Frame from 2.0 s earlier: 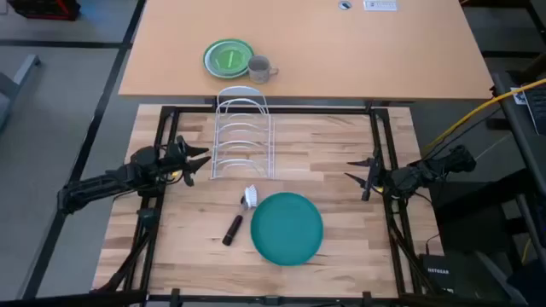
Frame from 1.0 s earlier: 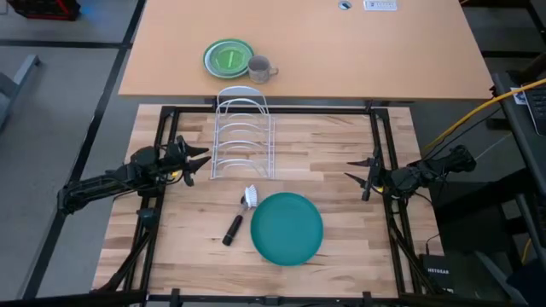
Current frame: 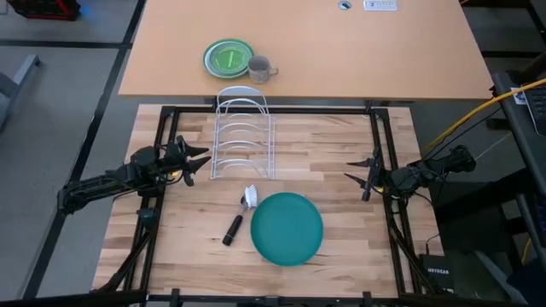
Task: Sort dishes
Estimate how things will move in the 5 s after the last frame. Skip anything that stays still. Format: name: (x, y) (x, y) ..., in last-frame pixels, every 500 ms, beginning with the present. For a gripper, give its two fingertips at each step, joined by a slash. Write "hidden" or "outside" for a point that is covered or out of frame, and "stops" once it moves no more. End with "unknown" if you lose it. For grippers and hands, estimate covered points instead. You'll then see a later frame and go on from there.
teal plate: (287, 229) (287, 229) (287, 229) (287, 229) (286, 229) (286, 225) (281, 216) (273, 196) (269, 148) (263, 95) (242, 78)
robot's right gripper: (344, 174)/(347, 165) (344, 170)/(346, 161) (329, 181)/(331, 171) (313, 195)/(315, 187) (305, 202)/(309, 195) (304, 198)/(305, 195) (295, 184)/(295, 184) (291, 164)/(291, 164) (289, 113)/(289, 113) (284, 67)/(284, 67) (259, 51)/(259, 51)

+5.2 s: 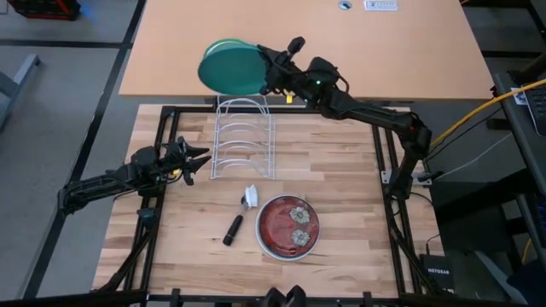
teal plate: (234, 71) (239, 86) (243, 105) (246, 110) stops
robot's left gripper: (209, 150)/(211, 157) (209, 150)/(211, 157) (209, 150)/(211, 157) (209, 150)/(211, 157) (209, 150)/(211, 157) (209, 151)/(211, 157) (210, 153)/(211, 160) (211, 165)/(210, 172) (211, 175)/(209, 183) (208, 184)/(205, 192) (228, 202)/(225, 209)
robot's right gripper: (259, 45)/(259, 45) (250, 62)/(250, 62) (245, 87)/(245, 87) (243, 94)/(243, 90) (244, 91)/(244, 82) (256, 110)/(254, 100) (285, 175)/(283, 164) (298, 202)/(296, 193) (293, 202)/(293, 194) stops

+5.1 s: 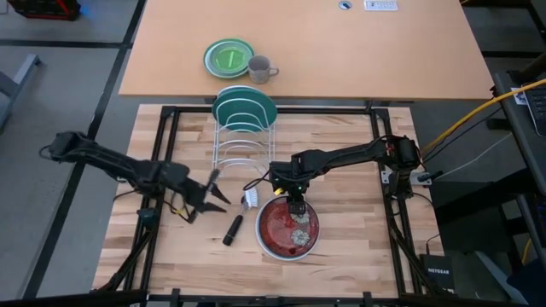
robot's left gripper: (231, 205)/(227, 212) (250, 221)/(246, 226) (262, 230)/(257, 234) (265, 229)/(261, 232) (264, 228)/(261, 230) (262, 229)/(262, 229) (262, 228)/(262, 228) (262, 227)/(262, 227) (262, 228)/(262, 228) (260, 233)/(260, 233) (257, 235)/(257, 235)
robot's right gripper: (290, 204)/(290, 196) (290, 202)/(290, 194) (298, 211)/(299, 203) (296, 209)/(297, 202) (286, 209)/(287, 202) (282, 210)/(283, 202) (281, 220)/(281, 213) (280, 236)/(279, 227) (295, 221)/(297, 212) (293, 204)/(294, 196) (282, 195)/(283, 187)

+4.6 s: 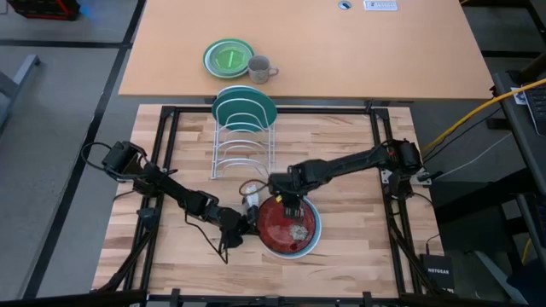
robot's right gripper: (286, 204)/(287, 195) (283, 198)/(283, 190) (303, 212)/(304, 204) (324, 215)/(325, 207) (320, 202)/(322, 193) (307, 214)/(310, 207) (306, 213)/(310, 208) (304, 215)/(308, 210) (297, 222)/(301, 218) (289, 226)/(293, 223) (288, 221)/(290, 218)

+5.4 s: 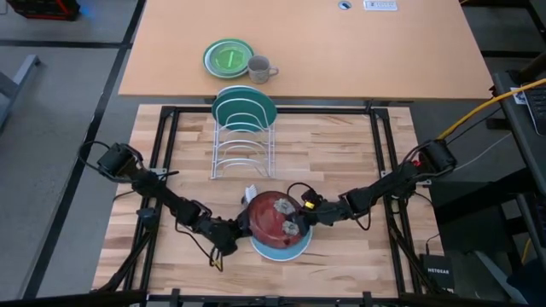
red floral plate: (276, 220) (267, 213) (257, 179) (250, 151) (245, 133) (242, 137) (242, 142) stops
robot's left gripper: (254, 234)/(254, 234) (247, 213)/(247, 213) (205, 171)/(205, 171) (188, 162)/(188, 162) stops
robot's right gripper: (285, 215)/(286, 213) (277, 212)/(278, 210) (266, 193)/(266, 190) (264, 132)/(265, 129) (256, 116)/(257, 113) (251, 133)/(251, 130) (251, 136)/(251, 132) (251, 135)/(252, 130) (251, 135)/(252, 130) (251, 132)/(251, 127) (250, 124)/(250, 118)

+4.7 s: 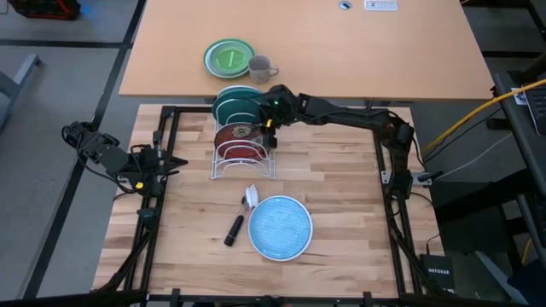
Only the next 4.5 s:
robot's left gripper: (188, 162)/(188, 162) (189, 162)/(189, 162) (208, 183)/(208, 183) (231, 213)/(231, 213) (246, 225)/(246, 226) (252, 219)/(252, 219) (254, 212)/(254, 212) (255, 209)/(255, 209) (254, 209)/(254, 210) (251, 206)/(252, 215)
robot's right gripper: (252, 130)/(252, 125) (251, 127)/(250, 121) (269, 183)/(267, 177) (294, 215)/(293, 209) (309, 243)/(307, 237) (308, 241)/(306, 236) (304, 243)/(302, 238) (301, 239)/(299, 234) stops

